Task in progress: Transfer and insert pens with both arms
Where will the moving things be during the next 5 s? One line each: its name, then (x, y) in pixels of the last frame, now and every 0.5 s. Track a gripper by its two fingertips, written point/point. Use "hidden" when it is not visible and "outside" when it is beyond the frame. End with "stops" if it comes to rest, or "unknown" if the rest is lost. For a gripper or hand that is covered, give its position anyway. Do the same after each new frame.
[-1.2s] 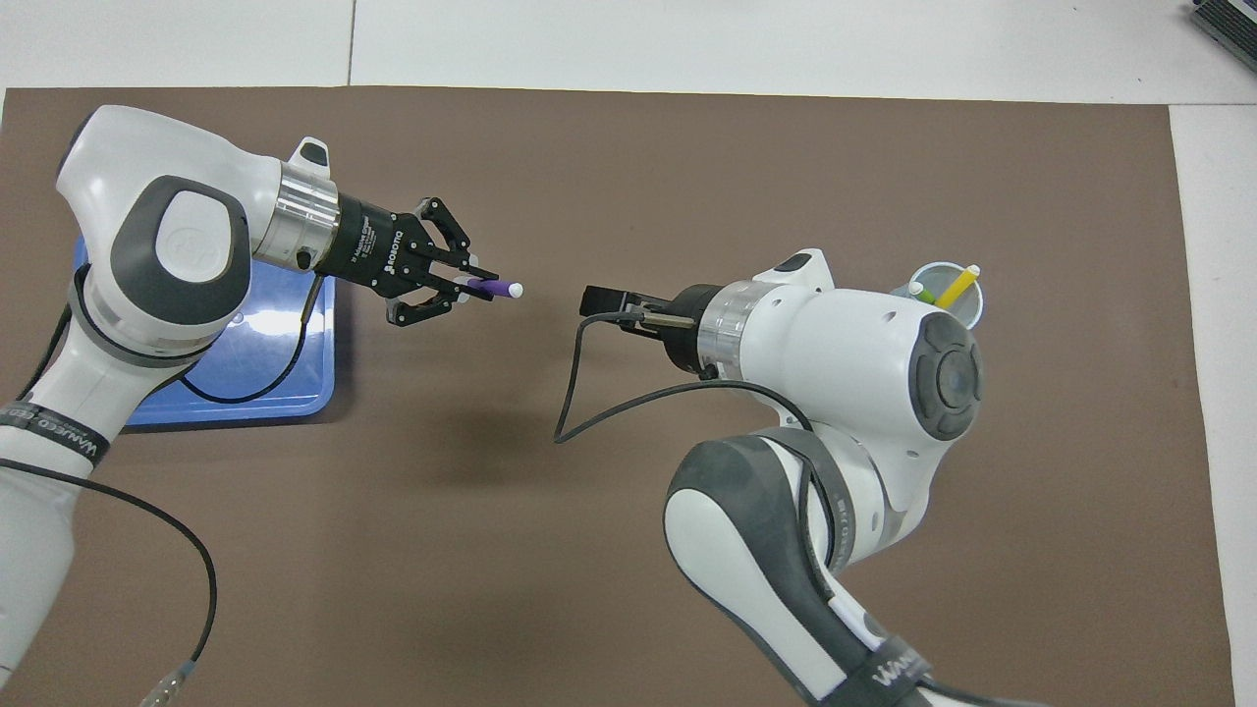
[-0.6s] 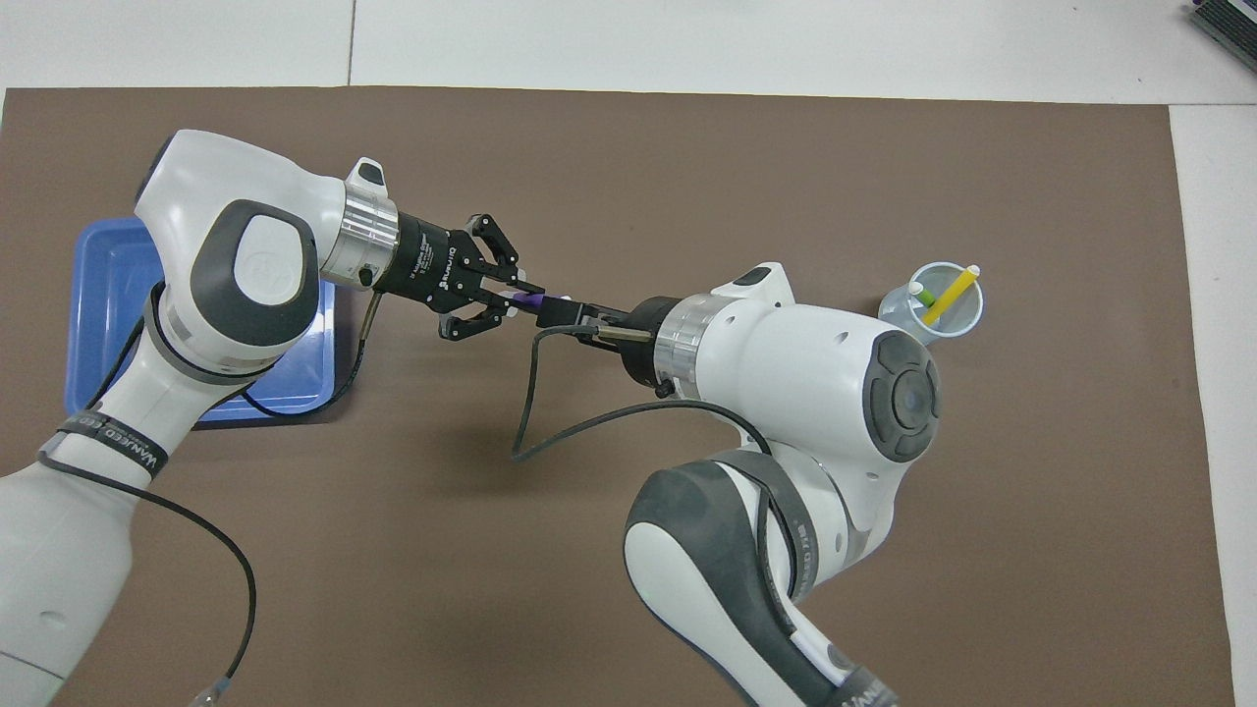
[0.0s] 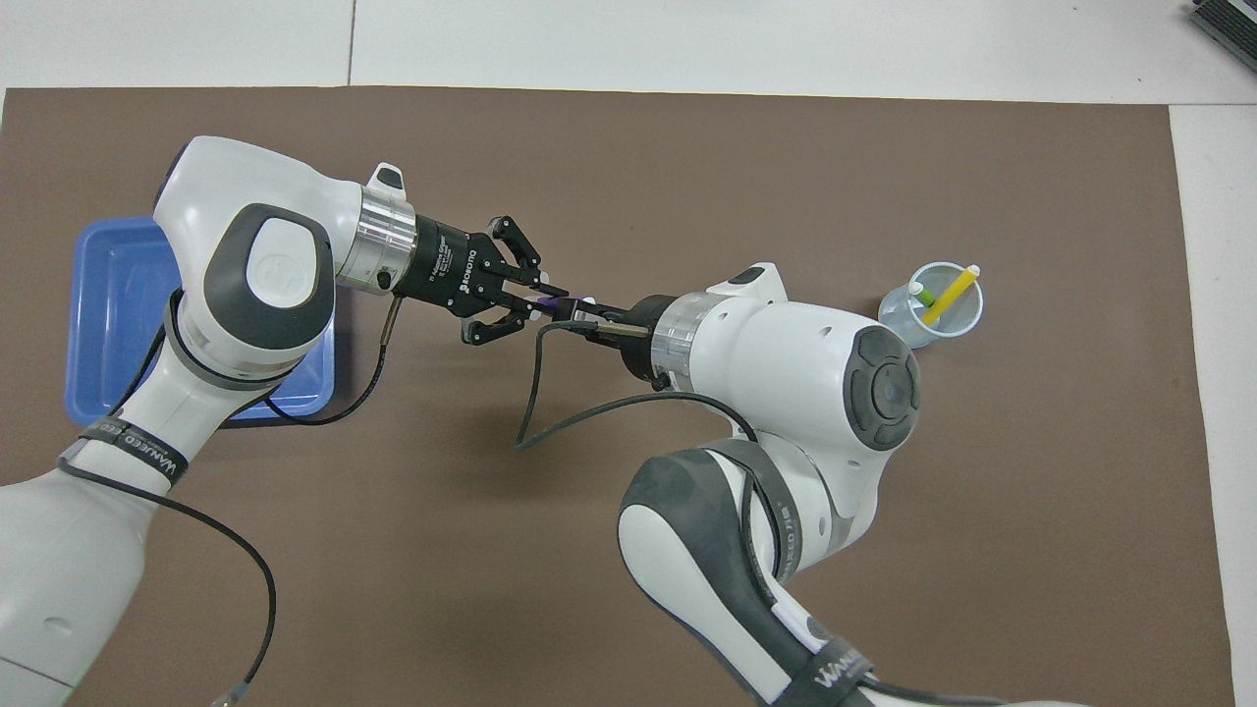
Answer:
purple pen: (568, 304) (568, 306) (579, 306) (582, 306) (586, 305) (618, 291) (718, 267) (874, 258) (956, 264) (986, 269) (969, 277)
robot's left gripper: (560, 293)/(557, 307) (567, 297)/(564, 311) (575, 301)/(572, 315) (573, 299)/(570, 314) (574, 298)/(571, 313) (585, 279)/(568, 333) (522, 265)/(480, 333) (472, 263)/(410, 311) (409, 261)/(331, 269) (366, 255)/(287, 255) (336, 248)/(255, 250)
robot's right gripper: (606, 327)/(559, 313) (606, 322)/(567, 311) (603, 310)/(566, 299) (596, 304)/(583, 300) (598, 303)/(584, 299) (628, 285)/(614, 281) (726, 257)/(711, 256) (895, 244)/(881, 246) (1005, 251)/(991, 254) (1003, 255)/(989, 260) (991, 260)/(977, 264)

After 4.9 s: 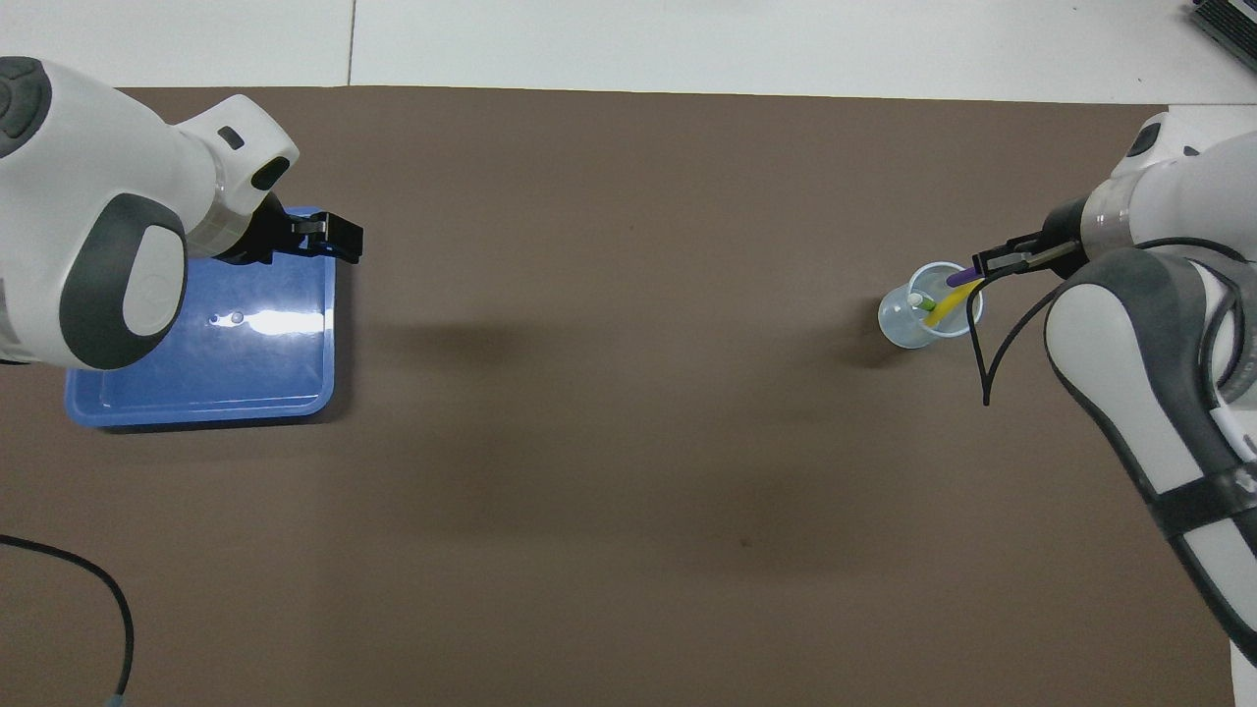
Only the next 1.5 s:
purple pen: (978, 271) (932, 301) (913, 308) (911, 308)
robot's left gripper: (352, 251)/(272, 252) (270, 256)/(180, 262) (188, 284)/(82, 287) (159, 301)/(50, 309)
robot's right gripper: (993, 259)/(979, 263) (1012, 257)/(958, 270) (1049, 266)/(971, 284) (1114, 318)/(1026, 340)

